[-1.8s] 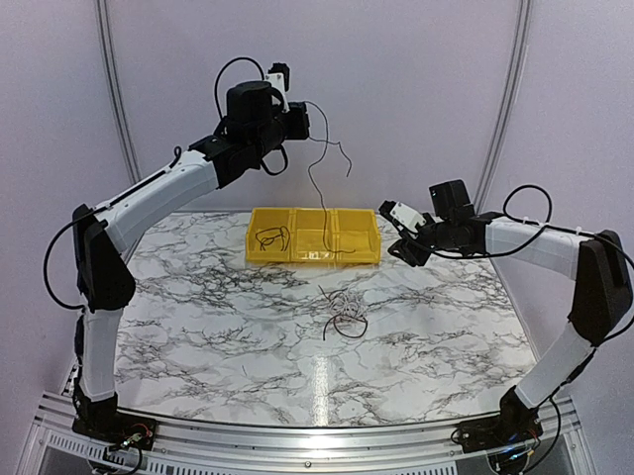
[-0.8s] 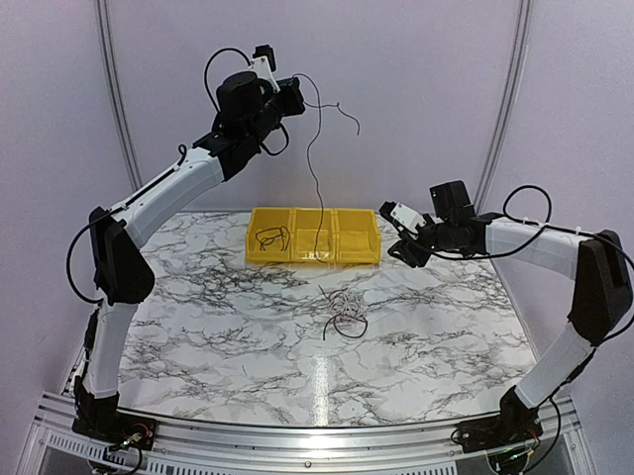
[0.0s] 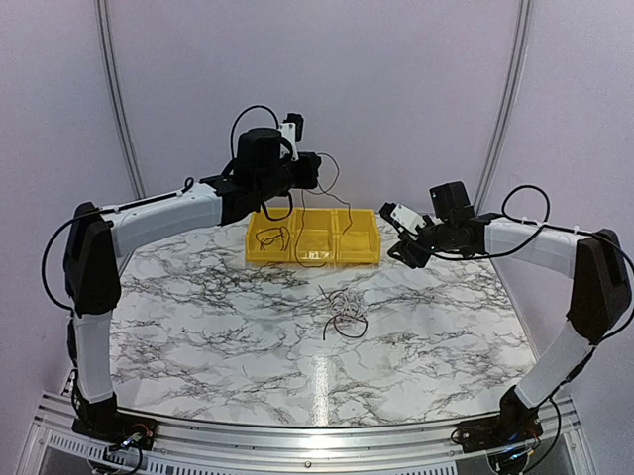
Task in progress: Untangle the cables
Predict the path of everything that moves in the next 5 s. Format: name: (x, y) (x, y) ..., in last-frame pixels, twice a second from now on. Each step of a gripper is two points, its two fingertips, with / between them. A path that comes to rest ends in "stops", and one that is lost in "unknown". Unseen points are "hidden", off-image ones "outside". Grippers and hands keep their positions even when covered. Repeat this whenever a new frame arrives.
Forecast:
thin black cable: (318, 206) (333, 186) (331, 159) (321, 160) (318, 175) (318, 203) (312, 210) (312, 218) (315, 226) (298, 188) (268, 131)
robot's left gripper: (316, 159)/(317, 159) (312, 126)/(313, 126) (319, 97)/(320, 97) (302, 96)/(303, 96) (297, 109)/(297, 109) (302, 182)/(303, 182) (286, 176)/(286, 176) (295, 190)/(295, 190) (308, 206)/(309, 206) (284, 100)/(285, 100) (250, 64)/(251, 64)
robot's right gripper: (390, 253)/(400, 238) (389, 254)/(400, 238) (389, 255)/(399, 239) (389, 256)/(399, 240) (389, 257)/(399, 242) (389, 258)/(399, 243) (388, 259)/(398, 243) (388, 259)/(398, 244) (388, 262)/(398, 247) stops

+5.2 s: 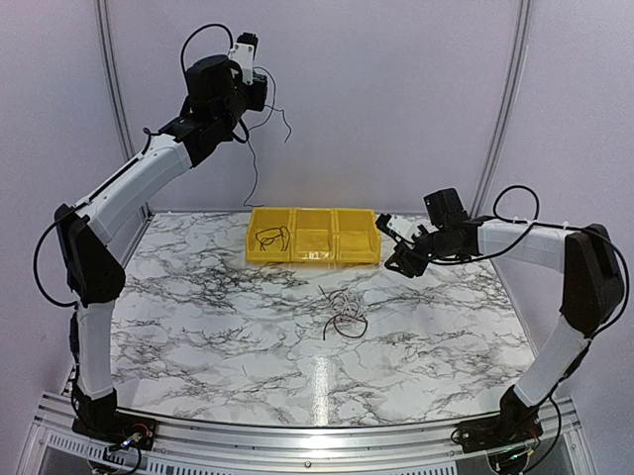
thin black cable: (263, 132) (274, 159) (270, 135) (254, 128) (239, 120) (245, 133) (267, 150) (269, 185) (270, 224) (272, 229) (271, 230)
robot's left gripper: (251, 75)/(252, 75) (257, 125)/(257, 125) (246, 84)/(247, 84) (239, 79)/(239, 80) (217, 49)/(217, 49) (227, 69)/(227, 69) (248, 101)/(249, 101) (254, 136)/(255, 136) (258, 195)/(258, 195) (260, 220)/(261, 220) (230, 207)/(265, 214)
robot's right gripper: (387, 266)/(396, 250) (386, 269)/(396, 254) (385, 274)/(394, 259) (385, 276)/(394, 261) (383, 278)/(392, 264) (383, 279)/(392, 265) (383, 281)/(392, 266) (382, 284)/(391, 269) (382, 284)/(391, 270) (382, 288)/(390, 273) (382, 277)/(391, 261)

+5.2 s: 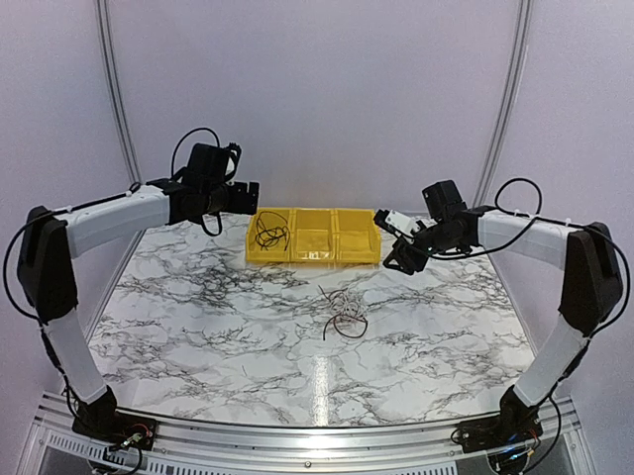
thin white cable: (348, 306) (348, 306) (348, 306) (348, 306) (345, 305) (339, 304) (324, 303) (322, 302) (318, 303) (320, 298) (326, 285)
thin red cable: (341, 305) (341, 305) (341, 305) (341, 305) (340, 306) (337, 309) (329, 318) (328, 318) (327, 318) (328, 318) (333, 317)
robot's left gripper: (221, 192)/(257, 196) (229, 215)/(264, 218) (233, 244)/(258, 247) (280, 270)/(299, 280) (282, 271)/(301, 283) (291, 281)/(311, 289) (301, 290)/(316, 295) (292, 291)/(307, 292) (307, 279)/(321, 281) (314, 284)/(324, 284) (320, 298)/(324, 298)
robot's right gripper: (385, 264)/(395, 248) (391, 223)/(410, 199) (372, 306)/(375, 288) (353, 294)/(360, 284) (352, 288)/(353, 287) (341, 280)/(342, 280) (335, 281)/(335, 281) (331, 280)/(331, 280) (329, 279)/(329, 279) (329, 275)/(329, 274) (334, 214)/(334, 214)

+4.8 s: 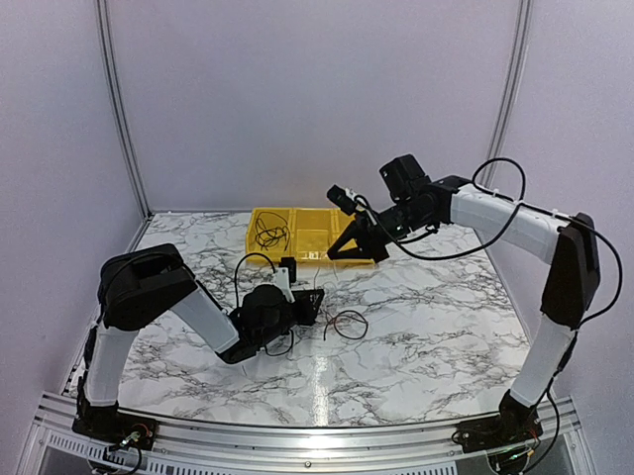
thin white cable: (323, 291) (331, 275) (348, 260) (339, 287) (330, 309) (317, 325) (300, 325) (306, 327) (310, 326) (305, 328) (317, 315)
thin red cable: (331, 318) (336, 317) (342, 313) (346, 328) (337, 326) (342, 327) stops
thick dark looped cable: (346, 325) (346, 325) (346, 328) (344, 336) stops
robot's left gripper: (318, 293)/(323, 293) (325, 295)/(329, 295) (327, 294)/(333, 294) (305, 311)/(308, 311) (298, 306)/(304, 306) (307, 307)/(310, 307) (298, 308)/(299, 307) (296, 309)/(297, 308) (296, 309)/(297, 308) (295, 309)/(296, 309) (284, 294)/(290, 292)
robot's right gripper: (329, 256)/(329, 256) (345, 173)/(345, 173) (395, 132)/(395, 132) (432, 187)/(432, 187) (440, 250)/(447, 246) (366, 293)/(369, 275) (324, 312)/(322, 294) (317, 315)/(316, 301) (312, 311)/(310, 299) (312, 310)/(312, 310) (345, 279)/(345, 279)

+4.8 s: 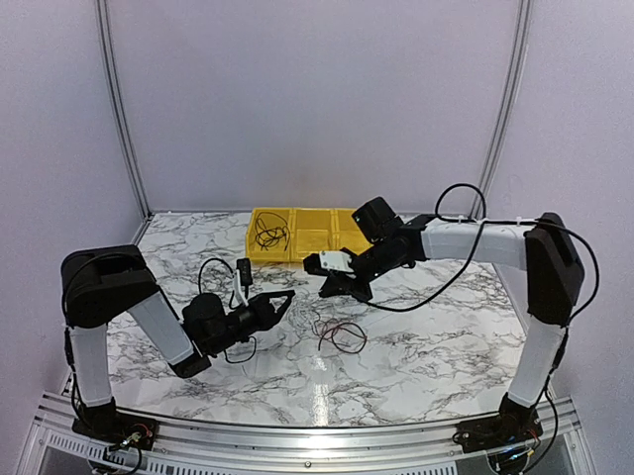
thin white cable: (307, 319) (339, 309) (342, 317) (334, 312) (326, 307) (314, 296) (360, 286) (367, 296) (358, 307) (353, 314) (352, 317)
thin red cable: (335, 332) (355, 332) (351, 337) (345, 331) (339, 324) (312, 319) (342, 306) (356, 308) (353, 319) (349, 329) (348, 332)
robot's left gripper: (292, 294)/(292, 294) (292, 297)/(303, 298) (325, 294)/(339, 298) (334, 298)/(347, 302) (315, 307)/(316, 308) (291, 288)/(292, 289) (257, 303)/(263, 305) (280, 294)/(297, 303) (339, 283)/(353, 294) (349, 286)/(349, 287) (349, 282)/(350, 283)
robot's right gripper: (324, 294)/(324, 294) (354, 290)/(354, 290) (354, 300)/(355, 299) (355, 293)/(355, 293) (362, 287)/(362, 287) (363, 270)/(364, 270) (383, 258)/(383, 258) (376, 270)/(377, 269) (364, 286)/(364, 285) (364, 287)/(366, 272) (360, 290)/(362, 271)

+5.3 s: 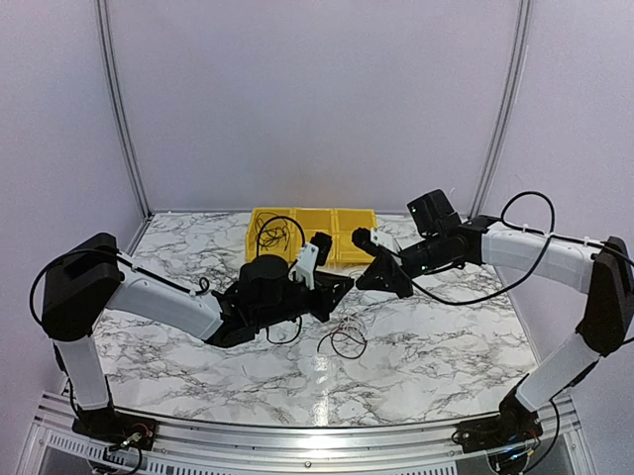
thin white cable: (351, 316) (368, 308) (384, 275) (387, 237) (400, 184) (404, 187) (385, 224) (355, 231) (331, 228) (323, 235) (315, 241)
thin red cable: (348, 332) (350, 328) (355, 320) stops
robot's left gripper: (349, 281)/(352, 282) (355, 292)/(358, 294) (362, 297)/(366, 299) (342, 326)/(343, 326) (342, 323)/(344, 324) (324, 296)/(337, 303) (280, 269)/(299, 274) (246, 303)/(247, 303) (247, 311)/(248, 311) (247, 310)/(248, 310) (245, 307)/(274, 312)
robot's right gripper: (357, 287)/(357, 285) (365, 274)/(365, 274) (382, 210)/(382, 210) (377, 198)/(377, 198) (418, 108)/(418, 108) (404, 154)/(404, 154) (385, 195)/(385, 195) (350, 198)/(350, 197) (320, 190)/(320, 190) (316, 227)/(320, 224) (326, 212)/(336, 200)

